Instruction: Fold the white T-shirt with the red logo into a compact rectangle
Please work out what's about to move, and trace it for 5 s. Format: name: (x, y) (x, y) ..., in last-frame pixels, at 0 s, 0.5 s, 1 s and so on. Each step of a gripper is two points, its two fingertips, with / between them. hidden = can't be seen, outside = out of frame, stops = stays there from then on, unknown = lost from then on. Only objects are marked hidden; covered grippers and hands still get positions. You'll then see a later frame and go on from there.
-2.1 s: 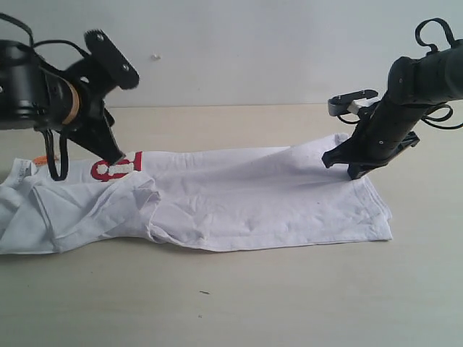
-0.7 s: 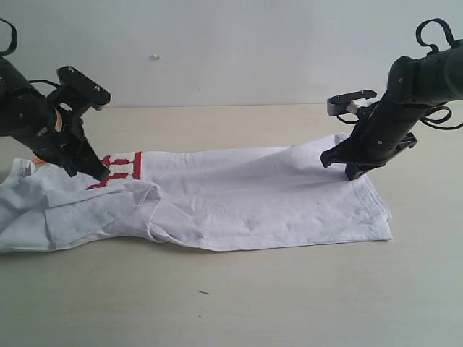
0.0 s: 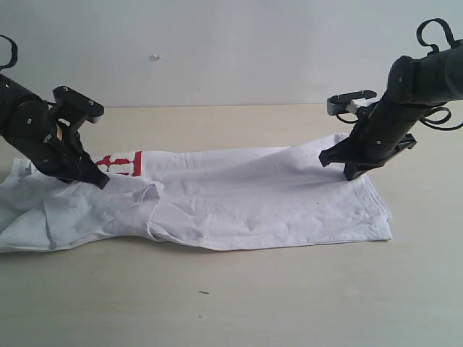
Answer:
robot's left gripper: (73, 171)/(85, 178) (43, 169)/(74, 170) (65, 188)/(93, 187) (55, 169)/(83, 168) (61, 178)/(88, 179) (63, 175)/(89, 176) (76, 181)/(87, 182) (79, 164)/(81, 164) (81, 165)/(81, 166) (63, 189)/(64, 195) (87, 179)/(87, 202)

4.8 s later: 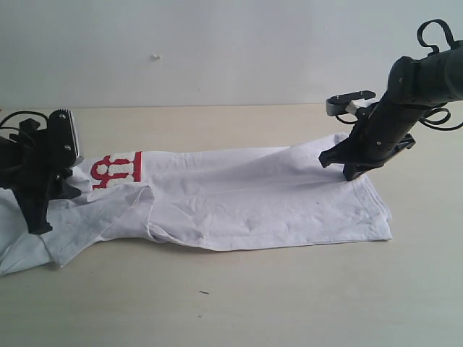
robot's left gripper: (74, 180)/(77, 196) (84, 199)/(77, 224) (79, 191)/(81, 214) (92, 169)/(103, 186) (93, 200)/(101, 215) (77, 177)/(92, 198) (79, 196)/(92, 214) (86, 196)/(87, 198) (81, 180)/(95, 198) (78, 214)/(91, 230) (82, 191)/(87, 198)

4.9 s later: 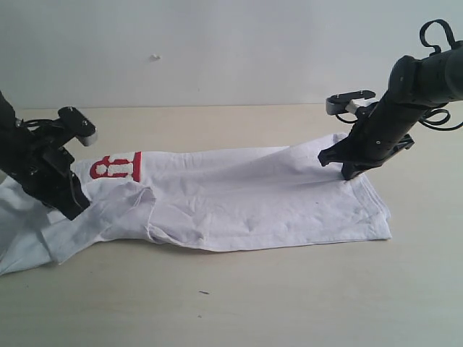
robot's left gripper: (82, 204)/(87, 210) (80, 162)/(84, 168) (83, 157)/(84, 158) (74, 138)/(90, 156) (118, 166)/(127, 173) (119, 171)/(131, 177) (126, 144)/(137, 151) (109, 217)/(124, 240) (109, 202)/(125, 222) (117, 168)/(125, 184) (119, 163)/(127, 179)

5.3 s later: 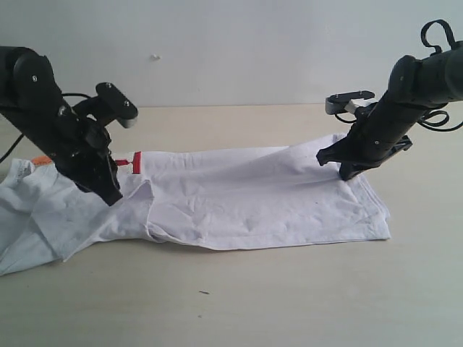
robot's left gripper: (106, 180)/(116, 193) (93, 213)/(110, 236) (89, 211)/(99, 225) (94, 197)/(95, 199) (104, 168)/(104, 175) (91, 155)/(91, 176) (80, 169)/(95, 180) (66, 189)/(84, 199) outside/(9, 173) outside/(17, 199) (21, 197)/(26, 195)
robot's right gripper: (342, 177)/(342, 177) (342, 177)/(342, 177) (342, 177)/(342, 177) (342, 177)/(342, 177) (342, 177)/(342, 177) (342, 177)/(342, 177) (342, 177)/(342, 177) (342, 178)/(342, 178) (340, 177)/(340, 177) (334, 174)/(335, 174) (330, 133)/(330, 133)

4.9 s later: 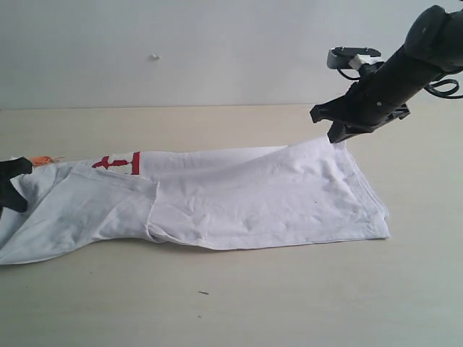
white T-shirt with red logo: (197, 199) (221, 190) (248, 180) (284, 182) (303, 192) (305, 197) (305, 197) (305, 197) (308, 192) (311, 188) (315, 184)
robot's left gripper: (20, 209)/(25, 207) (61, 115)/(66, 114) (177, 61)/(182, 59) (313, 81)/(319, 81) (347, 124)/(388, 138) (232, 67)/(249, 72) (167, 75)/(172, 76) (150, 87)/(155, 89) (151, 83)/(156, 84) (155, 68)/(160, 69) (155, 67)/(160, 68)
robot's right gripper: (331, 138)/(331, 137) (333, 119)/(333, 119) (369, 62)/(369, 62) outside outside (364, 88)/(382, 89) (377, 179)/(396, 179) (380, 202)/(409, 206) (385, 194)/(390, 195) (394, 131)/(402, 130) (384, 113)/(398, 111)

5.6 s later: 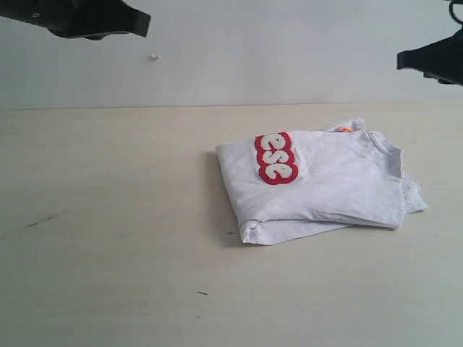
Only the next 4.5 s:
robot's left gripper: (130, 23)/(130, 23) outside outside outside outside outside outside outside outside outside
robot's right gripper: (429, 68)/(429, 68) outside outside outside stops

